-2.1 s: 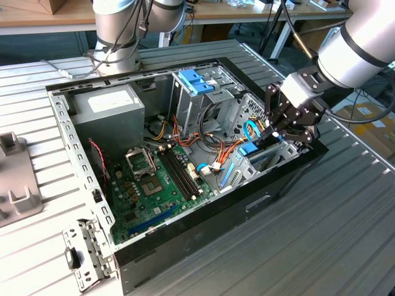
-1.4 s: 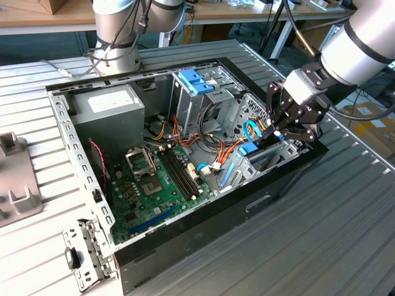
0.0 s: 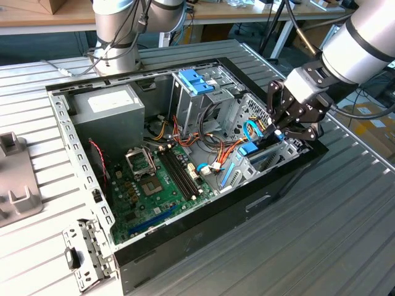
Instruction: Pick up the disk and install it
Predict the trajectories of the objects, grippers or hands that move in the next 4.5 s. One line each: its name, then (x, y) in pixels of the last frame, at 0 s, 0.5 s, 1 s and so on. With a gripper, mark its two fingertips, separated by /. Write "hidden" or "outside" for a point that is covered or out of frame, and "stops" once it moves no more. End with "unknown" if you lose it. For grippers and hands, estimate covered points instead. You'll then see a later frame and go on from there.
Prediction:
gripper: (269, 133)/(269, 133) (268, 132)/(269, 134) (268, 127)/(272, 133) (270, 123)/(274, 129) (274, 124)/(274, 124) (276, 122)/(276, 122) (277, 120)/(277, 121) (279, 120)/(279, 120) (282, 118)/(282, 119) (283, 118)/(283, 118)

